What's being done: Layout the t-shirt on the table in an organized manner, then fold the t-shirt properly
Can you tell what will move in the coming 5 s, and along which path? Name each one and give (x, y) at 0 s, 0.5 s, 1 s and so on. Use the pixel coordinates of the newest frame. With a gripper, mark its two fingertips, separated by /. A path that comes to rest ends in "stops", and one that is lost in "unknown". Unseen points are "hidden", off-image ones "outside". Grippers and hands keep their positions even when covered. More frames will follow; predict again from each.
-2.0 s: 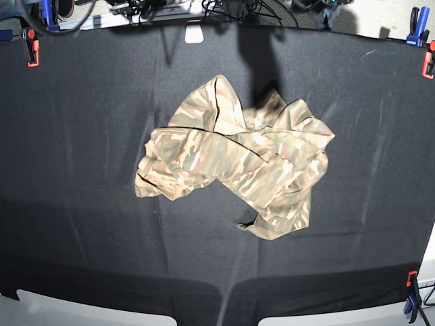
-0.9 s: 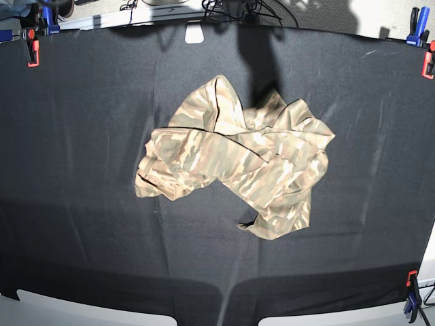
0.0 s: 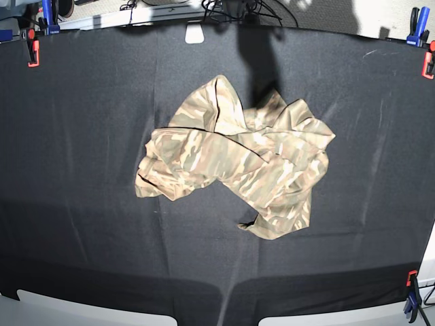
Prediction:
robot's left gripper: outside (317, 12)/(295, 2) (316, 62)/(293, 52) (318, 129)/(293, 119) (319, 137)/(294, 127) stops
robot's right gripper: outside (122, 13)/(110, 19) (142, 42)/(131, 50) (152, 92)/(142, 103) (139, 122)/(130, 134) (167, 132)/(159, 143) (189, 145)/(180, 155) (172, 154)/(171, 155) (147, 222)/(147, 223) (46, 256)/(45, 256) (42, 250)/(42, 250)

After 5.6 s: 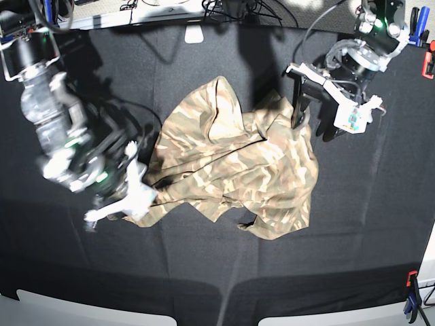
camouflage t-shirt: (231, 163) (231, 163) (231, 163) (231, 163) (231, 163) (231, 163) (231, 163) (224, 165) (216, 168) (209, 170) (209, 170)
robot's left gripper: (319, 137)/(294, 127) (319, 137)/(294, 127) (319, 137)/(294, 127) (319, 137)/(294, 127) (319, 137)/(294, 127) (319, 137)/(294, 127) (319, 137)/(294, 127) (319, 137)/(294, 127) (321, 140)/(296, 129) (293, 123)/(271, 108) (239, 112)/(221, 91)
robot's right gripper: (150, 196)/(143, 208) (146, 202)/(140, 215) (158, 205)/(154, 217) (169, 196)/(167, 209) (172, 197)/(169, 210) (151, 197)/(149, 210) (161, 198)/(159, 211) (150, 213)/(150, 213) (89, 211)/(89, 211) (28, 212)/(28, 212) (33, 213)/(33, 213)

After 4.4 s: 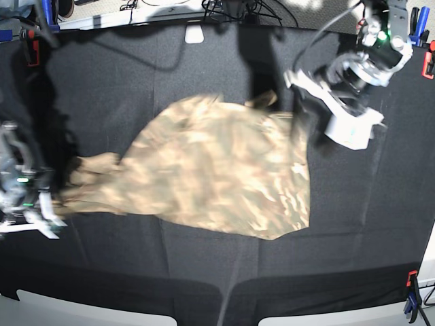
camouflage t-shirt: (209, 170) (209, 170) (209, 170) (209, 170) (209, 170) (210, 171) (207, 175) (198, 183) (200, 181) (198, 169) (196, 157)
robot's left gripper: (313, 147)/(288, 136) (232, 105)/(216, 81) (262, 113)/(240, 97) (255, 112)/(236, 97) (245, 109)/(244, 109) (262, 119)/(261, 119) (269, 137)/(269, 137) (299, 193)/(299, 193) (306, 163)/(306, 162) (331, 137)/(330, 137) (344, 118)/(343, 117)
robot's right gripper: (32, 213)/(32, 213) (33, 213)/(33, 213) (33, 213)/(33, 213) (33, 213)/(33, 213) (34, 212)/(34, 212) (81, 215)/(81, 215) (82, 253)/(81, 253) (71, 285)/(71, 285) (94, 234)/(94, 234) (55, 181)/(55, 181) outside

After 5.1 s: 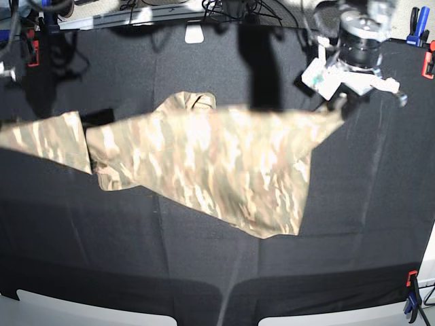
camouflage t-shirt: (196, 155) (196, 158) (196, 160) (201, 157) (209, 148) (208, 147) stops
robot's left gripper: (342, 118)/(341, 118) (341, 145)/(341, 145) (374, 173)/(373, 172) (375, 196)/(375, 195) (358, 185)/(357, 185) stops
robot's right gripper: outside outside outside (10, 140)/(10, 141) (114, 101)/(113, 101) (137, 80)/(137, 80) (164, 67)/(142, 83) (164, 70)/(141, 86) (154, 80)/(135, 92) (142, 85)/(125, 96) (160, 80)/(143, 92)

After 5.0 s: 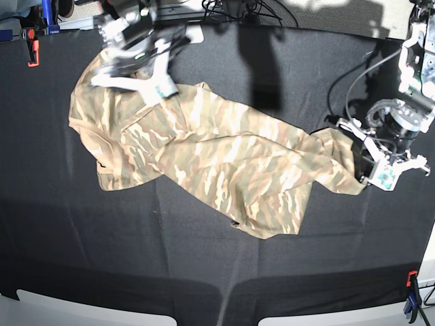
robot's right gripper: (160, 80)/(143, 92) (152, 88)/(133, 99) (160, 90)/(142, 102) (148, 100)/(127, 110) (156, 91)/(137, 101) (144, 101)/(125, 110) (140, 108)/(120, 114) (123, 115)/(105, 120) (134, 114)/(119, 119) (149, 102)/(136, 106) (163, 94)/(158, 96)

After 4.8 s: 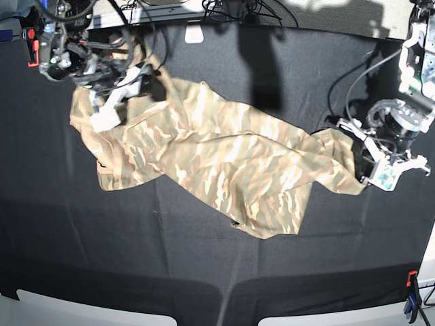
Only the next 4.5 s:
camouflage t-shirt: (207, 144) (209, 143) (203, 138) (197, 134) (195, 122) (195, 112) (189, 126) (179, 158) (179, 189) (182, 191)
robot's left gripper: (358, 185)/(357, 185) (358, 185)/(357, 185) (364, 179)/(364, 179) (351, 132)/(350, 132) (339, 76)/(338, 75) (331, 43)/(331, 43) (339, 110)/(338, 110) (353, 203)/(353, 203) (366, 273)/(365, 273) (348, 265)/(347, 265)
robot's right gripper: (166, 95)/(153, 101) (162, 96)/(161, 96) (117, 123)/(116, 124) (81, 84)/(80, 84) (50, 49)/(49, 49) (66, 30)/(66, 30) (50, 81)/(49, 81) (10, 163)/(9, 163) outside (24, 215)/(24, 215)

